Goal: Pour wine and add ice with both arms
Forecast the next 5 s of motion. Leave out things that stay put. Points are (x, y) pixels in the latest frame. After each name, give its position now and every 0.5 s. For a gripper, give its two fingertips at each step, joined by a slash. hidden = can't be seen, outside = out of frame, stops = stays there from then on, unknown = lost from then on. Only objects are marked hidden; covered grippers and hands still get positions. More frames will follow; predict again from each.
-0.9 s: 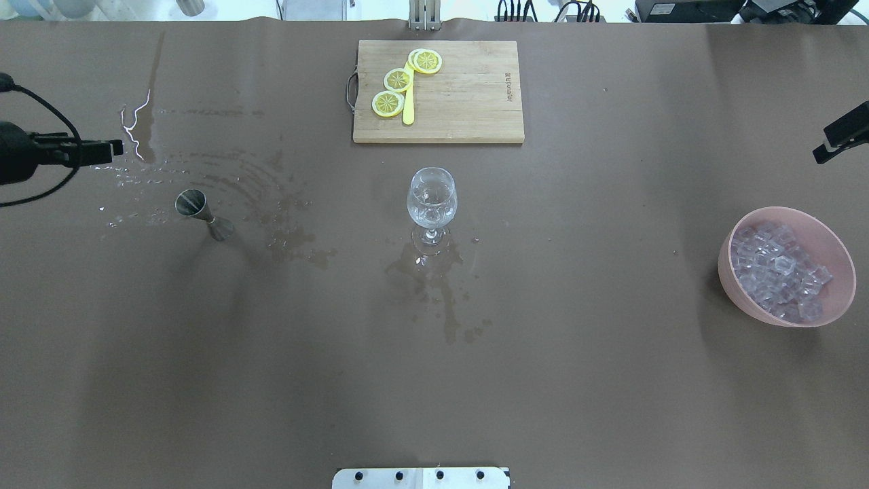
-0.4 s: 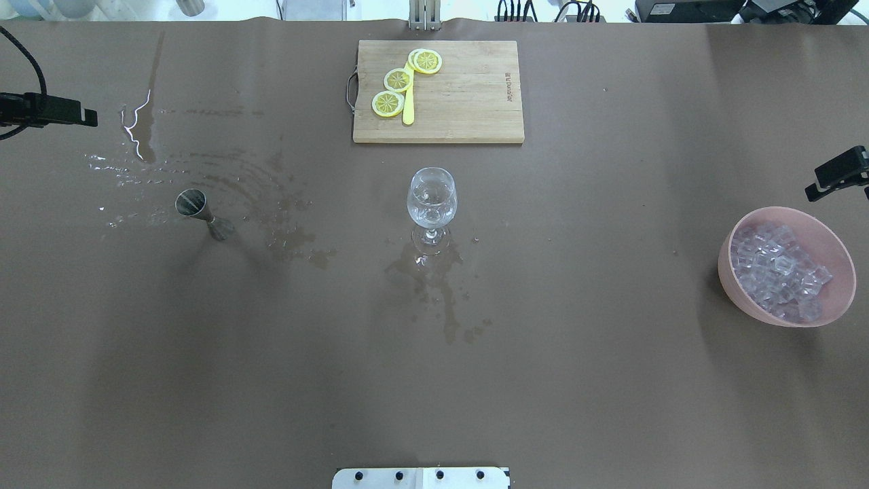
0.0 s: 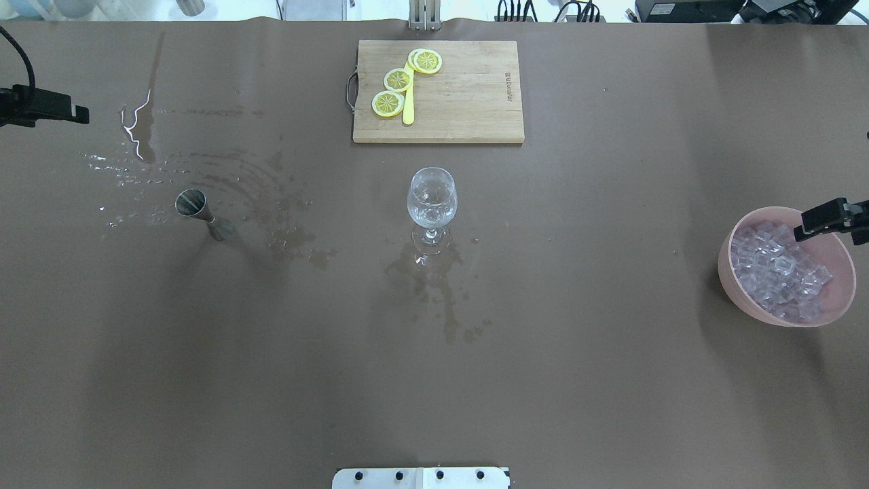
clear ice cube: (782, 265) (782, 265) (782, 265) (782, 265) (781, 265) (778, 263) (768, 248) (739, 195) (698, 155) (607, 151) (523, 159)
robot's left gripper: (38, 119)/(88, 116) (38, 119)/(88, 116) (37, 119)/(87, 116) (37, 120)/(87, 117) (38, 119)/(88, 116) (37, 119)/(87, 116) (36, 120)/(86, 117) (21, 117)/(72, 112) outside/(10, 115) outside outside
robot's right gripper: (798, 234)/(852, 237) (782, 252)/(827, 255) (767, 260)/(808, 261) (764, 260)/(799, 260) (764, 258)/(791, 258) (769, 257)/(783, 257) (766, 238)/(781, 239) (737, 177)/(752, 179) (692, 142)/(707, 146) (604, 137)/(620, 143) (513, 145)/(530, 152)

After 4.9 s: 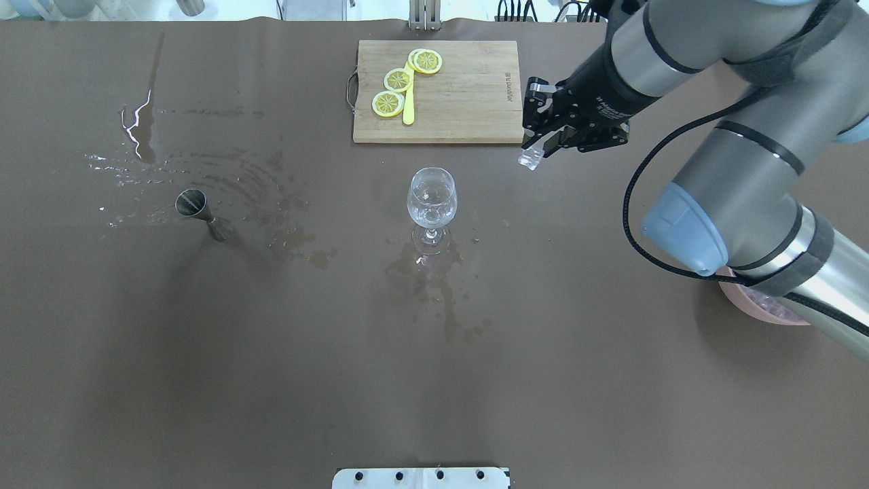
clear ice cube: (531, 158) (472, 172) (428, 183) (431, 184) (436, 183) (433, 201) stops
robot's right gripper: (523, 145)/(540, 151) (460, 160)/(476, 167) (421, 170)/(437, 177) (428, 171)/(444, 179) (435, 165)/(451, 172) (428, 158)/(464, 176) (448, 135)/(503, 160) (588, 121)/(647, 131) (737, 122)/(799, 113) (868, 133)/outside outside

